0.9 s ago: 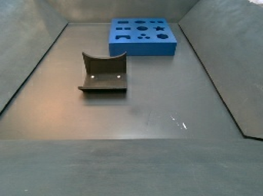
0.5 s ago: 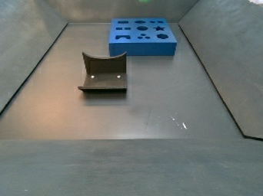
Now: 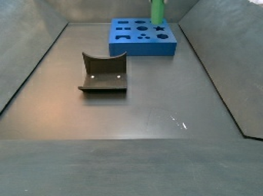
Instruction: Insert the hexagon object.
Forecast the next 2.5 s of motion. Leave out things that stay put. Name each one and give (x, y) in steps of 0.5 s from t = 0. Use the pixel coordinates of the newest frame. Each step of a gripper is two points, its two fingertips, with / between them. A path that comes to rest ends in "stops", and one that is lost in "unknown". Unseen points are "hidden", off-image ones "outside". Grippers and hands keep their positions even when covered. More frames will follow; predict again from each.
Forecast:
green hexagonal peg: (157, 5) (162, 14) (164, 21) (163, 25) (163, 31) (164, 33)
robot gripper: (150, 2)/(166, 4) (154, 11)/(169, 12) (157, 16)/(172, 17) (157, 19)/(171, 22) (156, 27)/(170, 29) (158, 28)/(171, 31)

